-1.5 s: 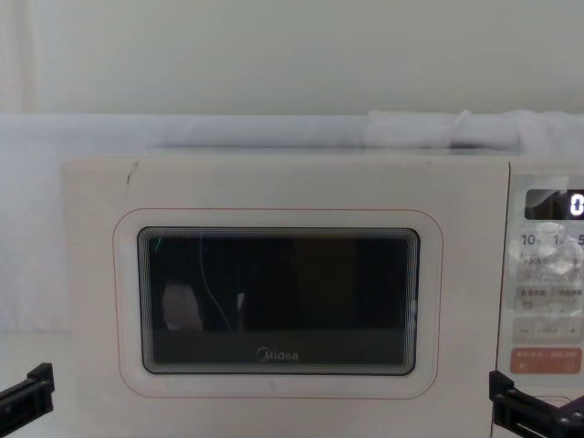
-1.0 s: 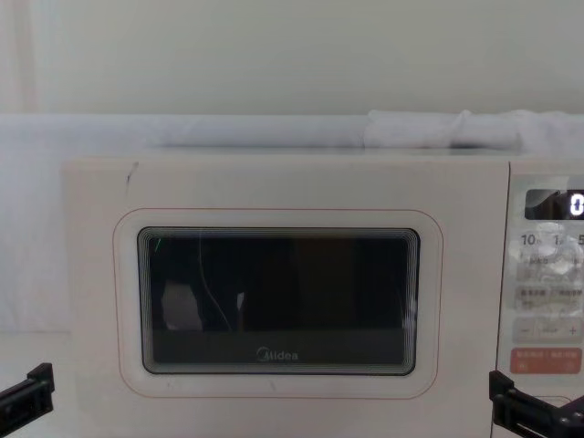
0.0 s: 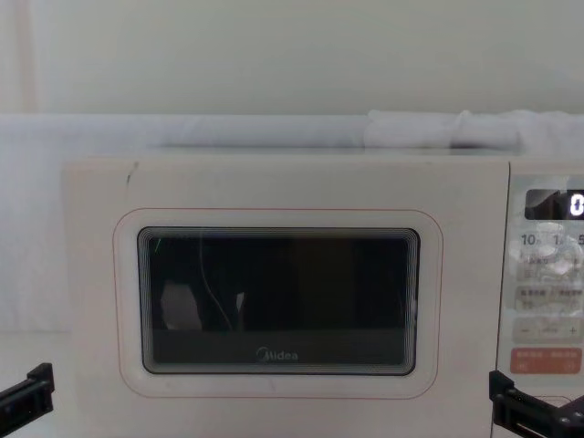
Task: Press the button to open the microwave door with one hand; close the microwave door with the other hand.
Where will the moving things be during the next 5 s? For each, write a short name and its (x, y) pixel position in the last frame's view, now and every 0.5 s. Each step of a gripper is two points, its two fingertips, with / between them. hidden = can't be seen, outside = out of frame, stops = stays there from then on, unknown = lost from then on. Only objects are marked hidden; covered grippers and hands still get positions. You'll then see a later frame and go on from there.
right gripper: (496, 381)/(582, 380) (510, 379)/(575, 375) (525, 376)/(566, 370) (543, 375)/(557, 372) (546, 375)/(557, 373) (546, 374)/(557, 372) (557, 355)/(567, 353) (573, 330)/(582, 328) outside outside (568, 409)/(579, 408)

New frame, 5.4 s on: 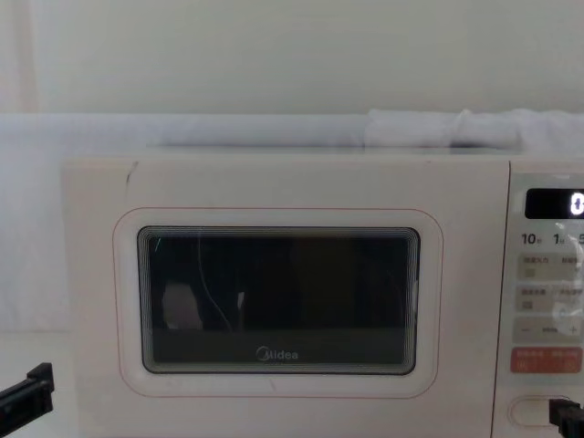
white microwave door: (285, 297) (285, 297) (285, 297) (285, 297) (285, 297) (285, 297) (283, 297) (272, 303) (261, 309) (250, 316) (173, 314)
right gripper: (554, 411)/(564, 410) (551, 413)/(561, 412) (556, 412)/(566, 411) (552, 412)/(562, 412) (545, 409)/(555, 408) (541, 412)/(551, 411) (536, 406)/(546, 405) (536, 405)/(546, 404) (537, 404)/(547, 403) (537, 403)/(547, 402) (548, 399)/(558, 399)

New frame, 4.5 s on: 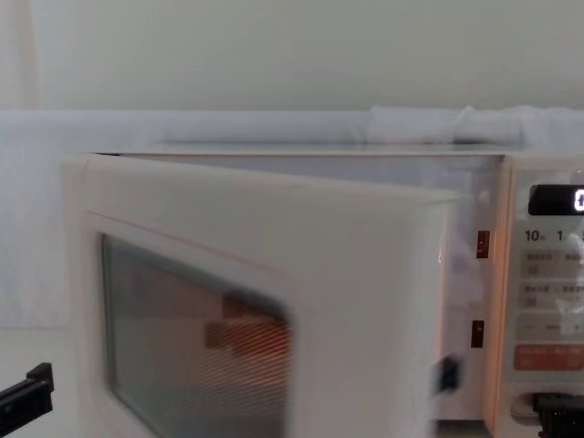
white microwave door: (250, 316) (173, 314) (96, 313) (49, 312) stops
right gripper: (537, 403)/(547, 402) (548, 399)/(558, 399) (559, 396)/(569, 395) (565, 393)/(575, 392) outside outside outside outside outside outside outside

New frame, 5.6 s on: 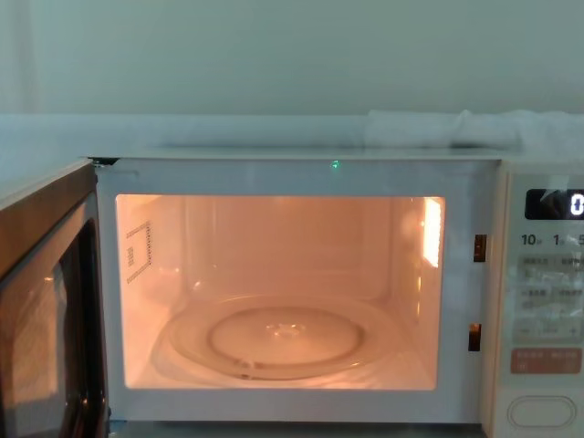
white microwave door: (49, 312) (49, 312) (49, 312) (49, 312) (49, 312) (49, 312) (131, 312) (233, 312) (297, 308) (297, 303) (297, 303)
left gripper: outside outside outside outside outside outside outside outside (232, 210)/(243, 215) (322, 201)/(331, 206) (403, 179)/(412, 182)

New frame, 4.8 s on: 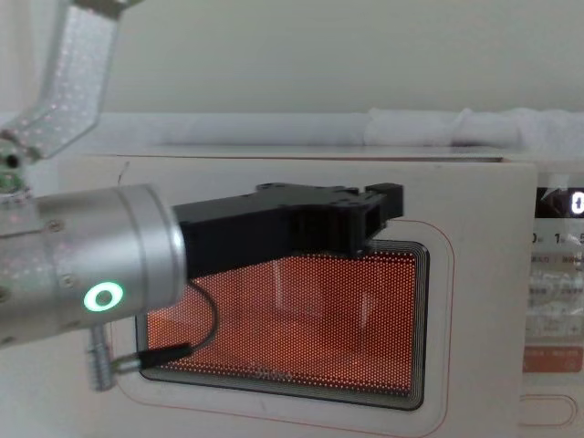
white microwave door: (297, 303) (297, 303) (297, 303) (297, 303) (297, 303) (297, 303) (297, 303) (294, 301) (290, 298) (282, 297) (283, 297)
left gripper: (390, 197)/(399, 201) (423, 152)/(431, 155) (454, 97)/(462, 99) (462, 41)/(470, 41) (406, 145)/(414, 147) (432, 168)/(440, 171) (453, 176)/(462, 180) (460, 180)/(468, 184) (460, 174)/(467, 177) (447, 172)/(454, 175) (416, 171)/(424, 174)

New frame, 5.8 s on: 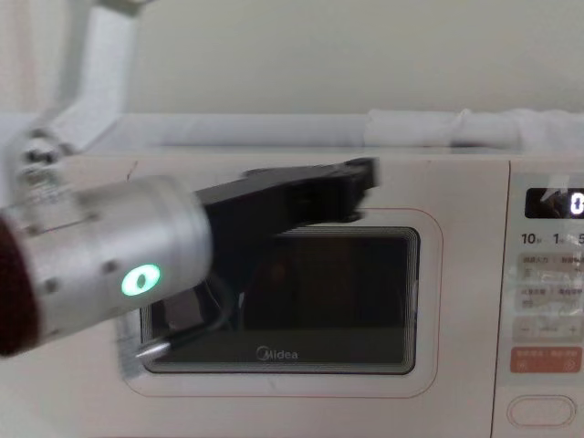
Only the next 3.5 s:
left gripper: (366, 170)/(374, 172) outside outside outside outside outside outside (9, 349)/(18, 351)

